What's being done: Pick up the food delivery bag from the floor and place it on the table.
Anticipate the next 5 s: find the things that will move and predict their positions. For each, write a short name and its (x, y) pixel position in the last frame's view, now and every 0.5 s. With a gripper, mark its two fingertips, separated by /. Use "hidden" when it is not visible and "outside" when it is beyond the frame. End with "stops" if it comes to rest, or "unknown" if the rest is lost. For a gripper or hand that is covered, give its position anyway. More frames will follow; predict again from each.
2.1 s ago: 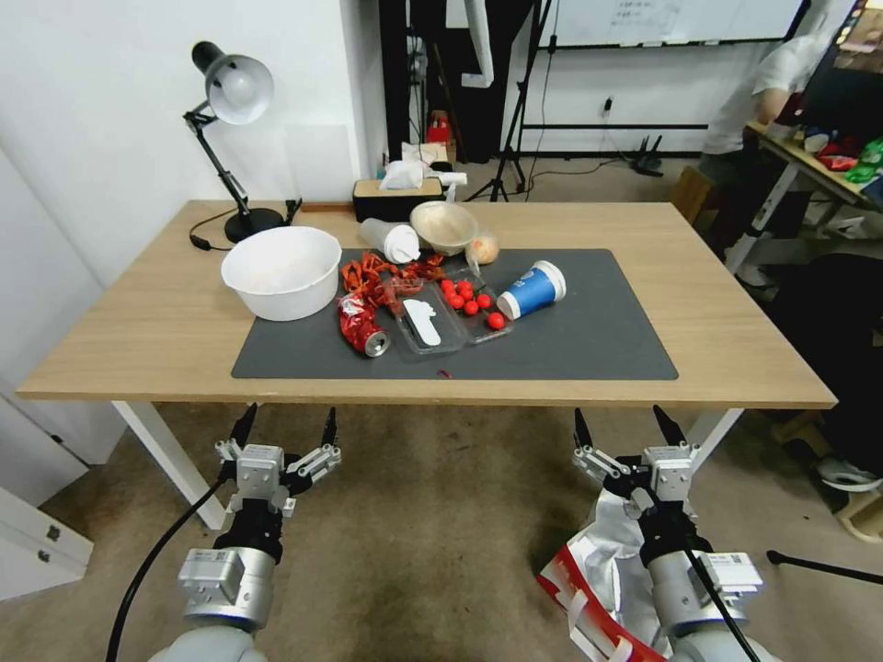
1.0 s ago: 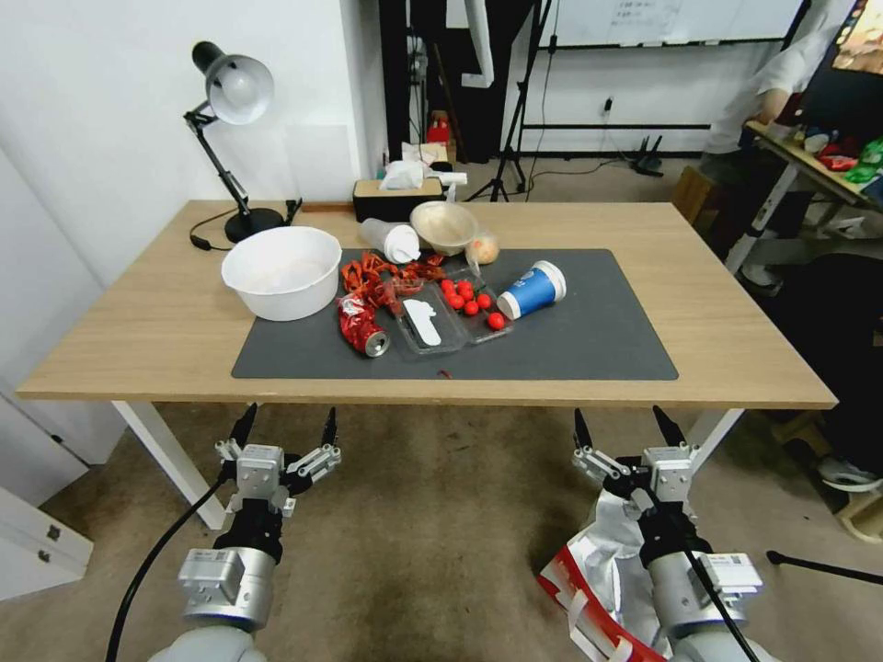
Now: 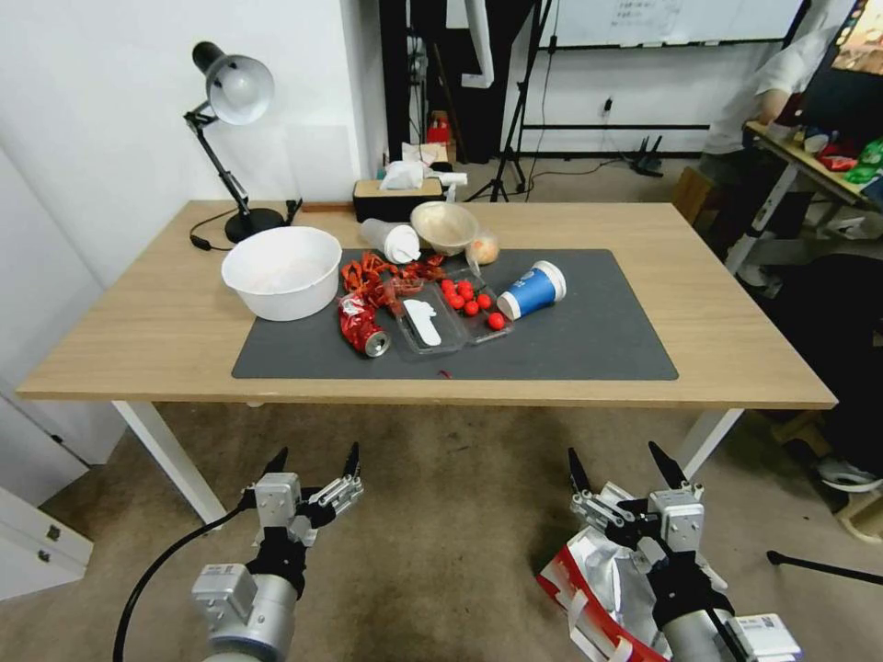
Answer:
red and white foil-lined delivery bag: (632, 583) (632, 583) (632, 583) (636, 581) (640, 578) (645, 575) (648, 572) (652, 569) (655, 566) (659, 563) (662, 560)

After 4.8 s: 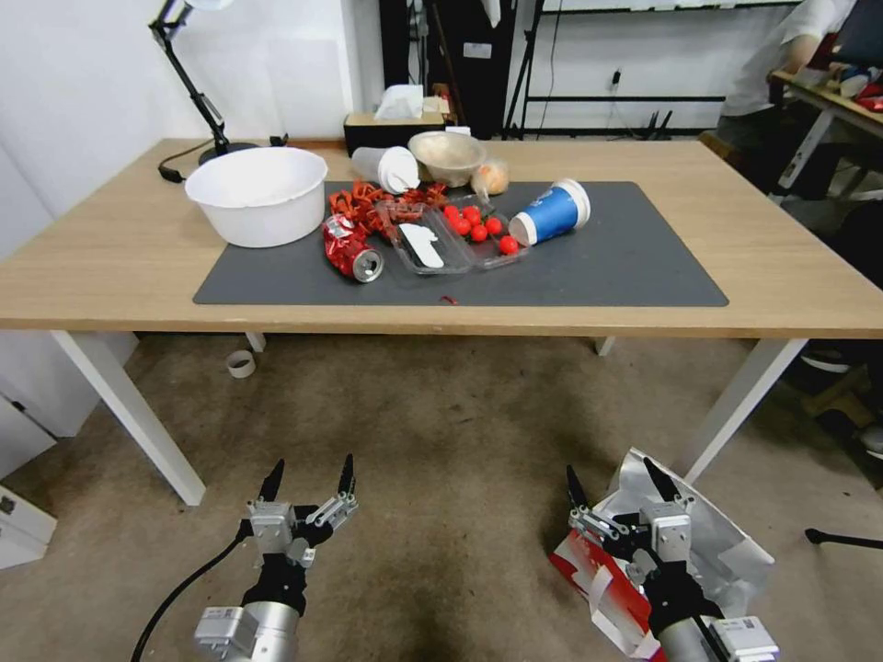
red and white foil-lined delivery bag: (661, 561) (665, 559) (670, 555) (675, 552) (680, 548) (686, 545) (692, 542) (697, 539) (703, 536) (708, 533) (711, 531)

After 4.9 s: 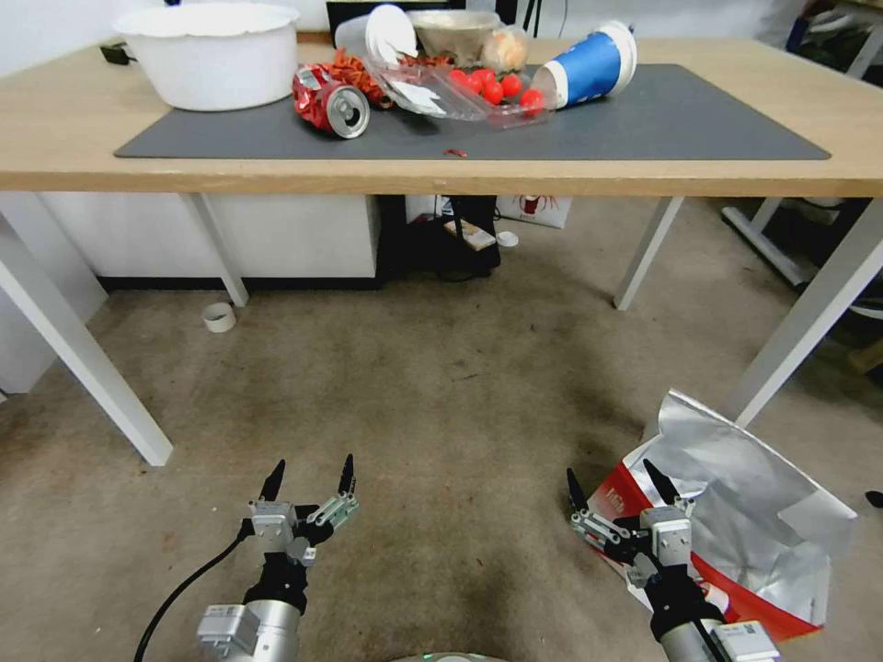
red and white foil-lined delivery bag: (711, 531) (711, 531) (711, 531) (711, 531) (711, 531) (711, 531) (711, 531) (708, 526) (702, 519) (613, 531) (586, 546)
robot's right gripper: (644, 462)/(570, 472) (663, 447)/(586, 455) (737, 403)/(669, 430) (769, 386)/(718, 421) (746, 405)/(705, 442) (733, 422)/(693, 457) (725, 433)/(699, 455) (714, 443)/(711, 445) (696, 430)/(695, 430) (608, 410)/(608, 410) (578, 417)/(578, 417)

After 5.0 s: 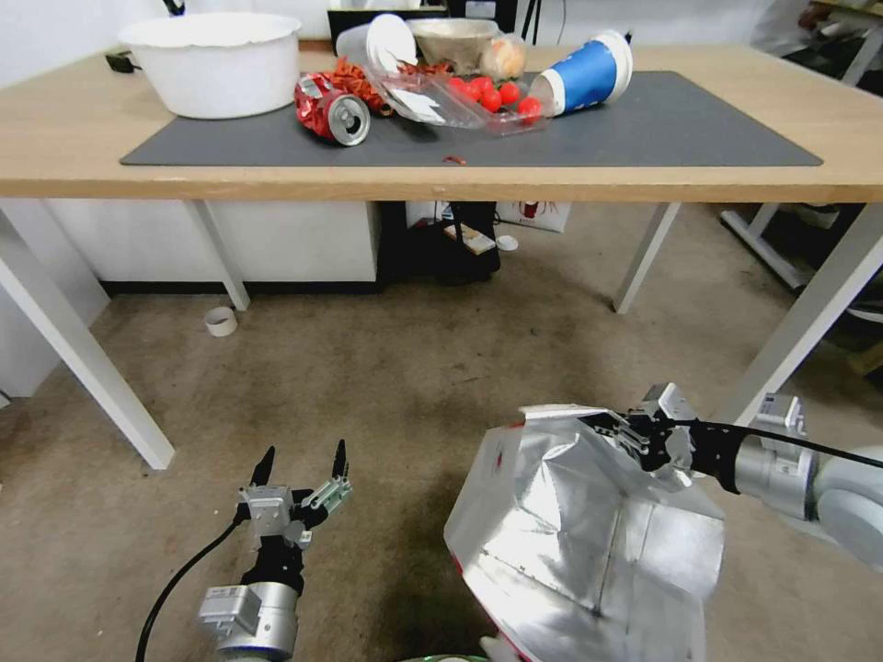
red and white foil-lined delivery bag: (586, 546) (571, 551) (560, 560) (558, 570) (557, 575) stops
robot's right gripper: (578, 417)/(578, 417) (559, 412)/(559, 412) (544, 432)/(544, 432) (543, 444)/(543, 444) (540, 449)/(540, 449) (538, 452)/(538, 453) stops

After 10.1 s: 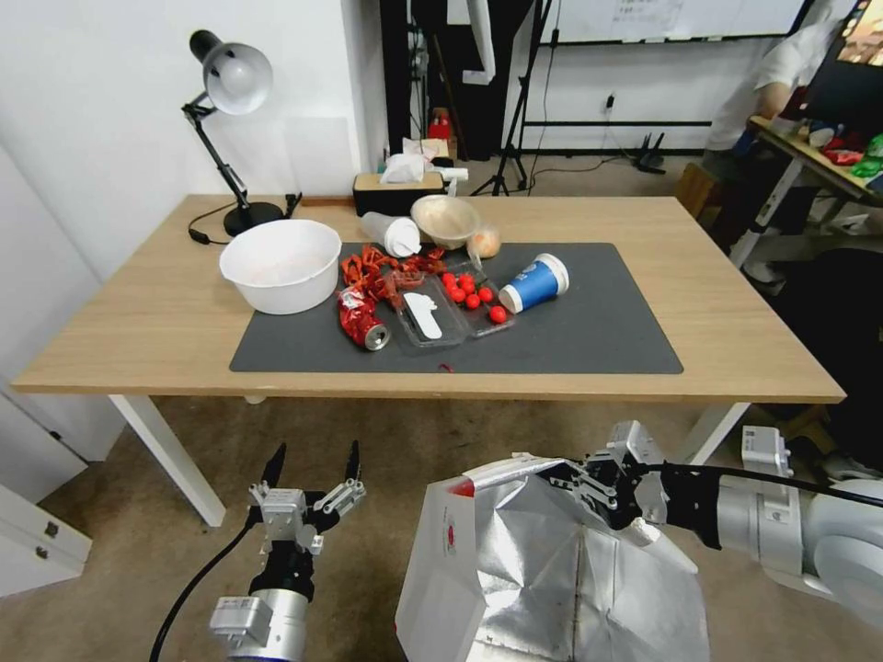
red and white foil-lined delivery bag: (555, 586) (554, 585) (553, 575) (552, 530) (567, 436) (598, 373) (633, 344) (668, 315) (692, 294) (685, 288) (668, 288)
robot's right gripper: (532, 468)/(532, 468) (531, 470)/(531, 470) (528, 466)/(528, 466) (547, 397)/(547, 398) (601, 279)/(601, 279) (700, 177)/(700, 177) (749, 212)/(749, 212) (762, 228)/(762, 228) (783, 224)/(783, 224) (774, 233)/(774, 233) (763, 219)/(763, 219)

